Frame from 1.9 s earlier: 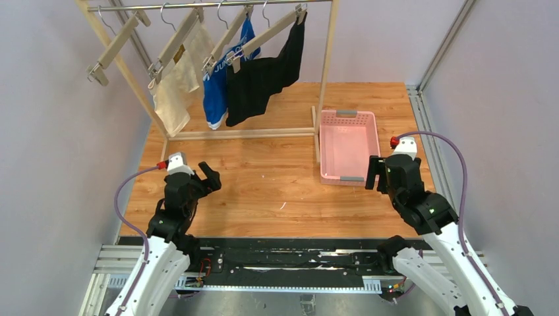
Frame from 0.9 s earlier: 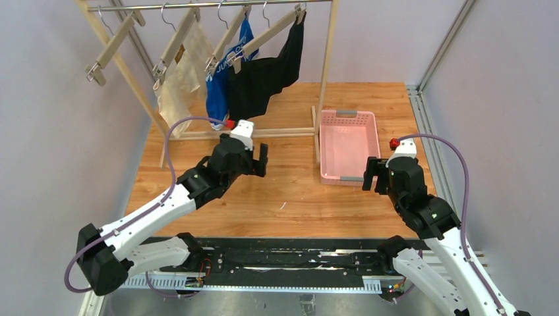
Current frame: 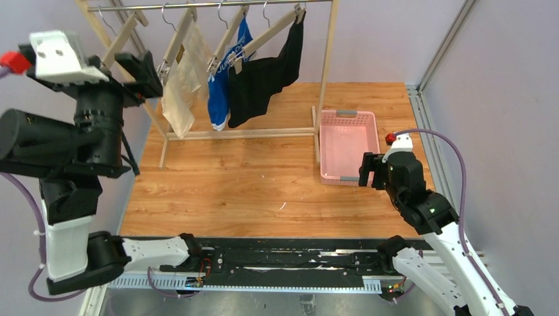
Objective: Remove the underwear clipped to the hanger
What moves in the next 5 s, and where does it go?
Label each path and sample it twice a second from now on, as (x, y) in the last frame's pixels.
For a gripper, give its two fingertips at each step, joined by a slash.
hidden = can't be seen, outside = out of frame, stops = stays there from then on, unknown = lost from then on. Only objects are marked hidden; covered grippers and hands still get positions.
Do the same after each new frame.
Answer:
cream underwear: (183, 82) (184, 81) (185, 81) (186, 81) (187, 80) (189, 78) (188, 77) (190, 103) (203, 155) (224, 190) (245, 191)
wooden clip hanger: (177, 43) (177, 43) (178, 43) (178, 43) (178, 42) (179, 41) (176, 39) (179, 62) (198, 122) (229, 165) (251, 166)
robot's left gripper: (103, 53)/(153, 48) (121, 30)/(168, 30) (126, 38)/(165, 34) (150, 39)/(184, 37) (170, 51)/(187, 50) (180, 47)/(181, 47) (175, 45)/(177, 45) (178, 71)/(179, 71) (196, 141)/(197, 141) (231, 179)/(231, 180) (245, 172)/(246, 172)
robot's right gripper: (361, 168)/(386, 168) (360, 167)/(386, 167) (361, 168)/(387, 167) (359, 167)/(385, 166) (358, 167)/(384, 166) (358, 168)/(384, 167) (356, 170)/(381, 169) (353, 169)/(378, 168) (341, 167)/(364, 165) (310, 148)/(329, 141) (288, 148)/(298, 135)

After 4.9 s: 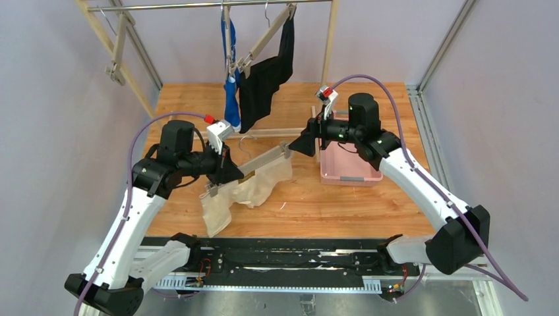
cream underwear: (244, 192) (250, 185) (254, 182) (256, 180) (241, 193) (230, 203) (243, 191) (253, 181) (261, 179) (266, 176) (269, 179)
wooden clip hanger: (250, 167) (255, 159) (257, 156) (259, 154) (260, 153) (259, 148) (264, 131) (270, 122) (277, 117) stops
black underwear: (265, 77) (267, 76) (269, 74) (271, 70) (272, 67) stops
robot's left gripper: (243, 174)/(244, 175) (248, 169)/(248, 169) (248, 165)/(249, 166) (250, 164)/(250, 165) (249, 165)/(249, 166) (250, 160)/(251, 161) (254, 144)/(255, 145) (262, 135)/(262, 136) (270, 132)/(270, 133) (274, 130)/(274, 130) (273, 134)/(276, 139)
robot's right gripper: (289, 146)/(300, 134) (287, 142)/(292, 130) (290, 142)/(291, 139) (290, 142)/(293, 133) (291, 136)/(291, 133) (296, 134)/(306, 121) (298, 128)/(310, 116) (280, 132)/(286, 117) (276, 119)/(278, 108) (275, 111)/(275, 110) (274, 116)/(274, 114)

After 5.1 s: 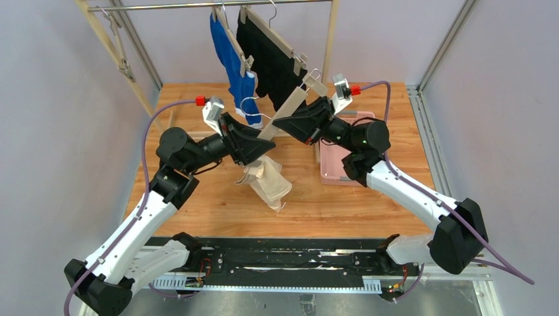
cream underwear: (270, 180) (274, 182) (273, 179) (276, 205) (278, 205) (278, 205) (278, 205) (278, 205) (278, 206) (280, 207) (317, 160)
wooden clip hanger: (280, 116) (287, 121) (288, 120) (290, 119) (288, 119) (286, 120) (275, 123) (234, 143) (193, 153) (191, 121) (185, 80)
robot's left gripper: (270, 135)/(275, 143) (261, 142)/(268, 152) (261, 150)/(267, 162) (263, 153)/(267, 161) (263, 142)/(269, 154) (269, 148)/(270, 149) (263, 150)/(264, 150) (222, 170)/(222, 170) (188, 177)/(189, 177) (187, 145)/(188, 146) (183, 102)/(184, 102)
robot's right gripper: (274, 118)/(274, 116) (283, 120)/(283, 118) (282, 119)/(283, 117) (282, 120)/(282, 118) (280, 121)/(281, 119) (277, 124)/(278, 122) (273, 139)/(277, 123) (274, 188)/(285, 170) (278, 215)/(289, 197) (288, 211)/(289, 210) (333, 145)/(334, 144)

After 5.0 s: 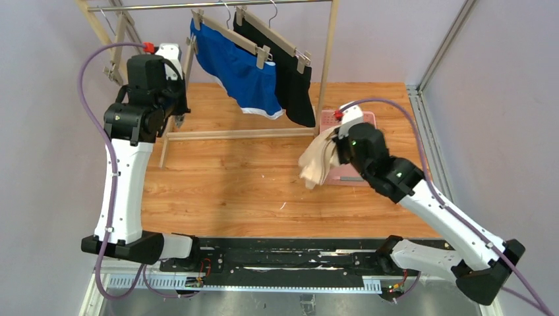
cream underwear: (320, 157) (346, 142) (342, 147) (340, 149) (340, 151) (341, 152) (341, 152) (341, 152) (341, 152) (341, 152) hidden
wooden clip hanger: (185, 77) (176, 55) (165, 37) (164, 34) (158, 35) (151, 41) (145, 53) (148, 54) (145, 55) (135, 54) (137, 53)
blue underwear: (238, 67) (238, 67) (238, 68) (238, 68) (238, 68) (235, 73) (229, 88) (231, 79) (229, 84) (236, 77) (233, 76)
wooden clip hanger: (231, 36) (231, 36) (231, 37) (231, 37) (231, 37) (229, 40) (224, 48) stops
wooden clothes rack: (225, 74) (225, 74) (225, 74) (225, 74) (225, 74) (222, 77) (213, 83) stops
black underwear: (281, 68) (281, 68) (281, 68) (281, 68) (281, 68) (278, 72) (272, 81) (272, 77) (270, 80) (273, 75) (273, 75)
robot's left gripper: (182, 100)/(184, 100) (173, 79)/(174, 79) (166, 61)/(167, 61) (166, 52)/(167, 52) (162, 50)/(166, 49) (151, 52)/(167, 50) (131, 71)/(160, 68) (138, 79)/(171, 75) (153, 62)/(187, 67) (214, 47)/(245, 49) (207, 43)/(239, 42)
robot's right gripper: (337, 141)/(338, 141) (362, 122)/(363, 122) (349, 137)/(350, 136) (342, 145)/(343, 144) (340, 148)/(342, 147) (338, 144)/(353, 141) (342, 131)/(358, 125) (331, 134)/(343, 128) (301, 142)/(310, 134) (297, 146)/(306, 138) (302, 146)/(311, 138)

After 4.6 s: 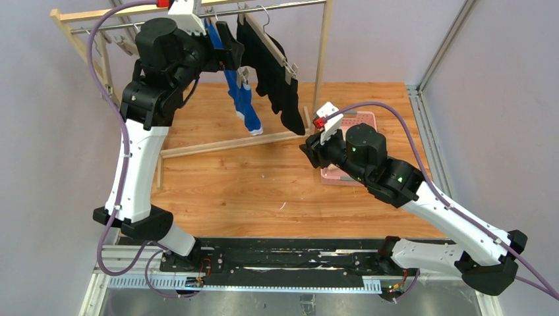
wooden clip hanger: (136, 54) (137, 53) (137, 51) (136, 51) (139, 52) (142, 54) (143, 55) (144, 59) (150, 58) (148, 58) (144, 58)
blue underwear: (236, 77) (233, 76) (230, 76) (229, 76) (227, 78) (220, 90) (221, 129) (211, 163) (228, 197) (245, 209) (254, 203)
wooden clip hanger: (227, 47) (225, 47) (223, 46) (223, 44) (218, 44) (212, 55) (220, 94) (215, 129) (236, 166) (256, 183) (266, 178)
black underwear: (274, 75) (273, 75) (271, 75) (267, 75) (266, 74) (265, 83) (265, 84) (261, 89) (262, 87) (262, 87) (264, 82)
robot's left gripper: (210, 44)/(242, 45) (208, 46)/(240, 45) (220, 61)/(230, 61) (222, 59)/(223, 59) (216, 58)/(217, 58) (208, 72)/(209, 72) (214, 112)/(215, 112) (209, 145)/(210, 145) (230, 178)/(230, 178) (244, 190)/(245, 191) (249, 188)/(250, 189)
robot's right gripper: (300, 145)/(310, 137) (302, 146)/(312, 138) (303, 147)/(312, 139) (302, 149)/(312, 141) (301, 151)/(311, 143) (302, 152)/(311, 143) (301, 152)/(311, 144) (304, 150)/(315, 141) (317, 141)/(334, 130) (297, 168)/(301, 152) (300, 168)/(303, 151)

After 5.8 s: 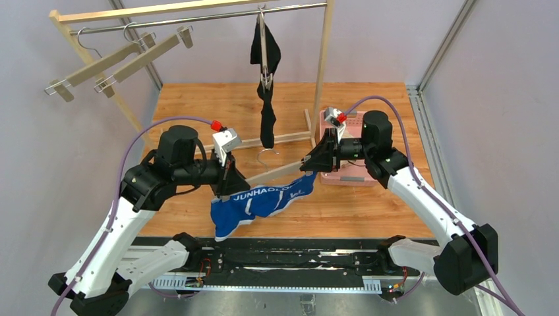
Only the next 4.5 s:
blue underwear: (258, 203) (245, 211) (255, 198) (271, 192) (267, 190) (269, 190) (273, 187) (277, 184) (280, 184) (281, 185)
wooden clip hanger: (268, 175) (269, 167) (277, 147) (290, 138) (293, 132) (295, 126) (297, 122) (300, 122) stops
robot's left gripper: (250, 185)/(250, 186) (251, 181)/(251, 181) (258, 159)/(259, 160) (275, 154)/(275, 155) (277, 149)/(278, 150) (279, 147)/(279, 147) (281, 143)/(281, 144) (280, 143)/(283, 149) (276, 147)/(281, 160) (277, 154)/(281, 165)
robot's right gripper: (301, 165)/(301, 162) (299, 163)/(303, 149) (305, 151)/(313, 138) (299, 141)/(305, 130) (297, 129)/(301, 118) (295, 124)/(297, 114) (292, 117)/(292, 114) (293, 118)/(294, 116) stops

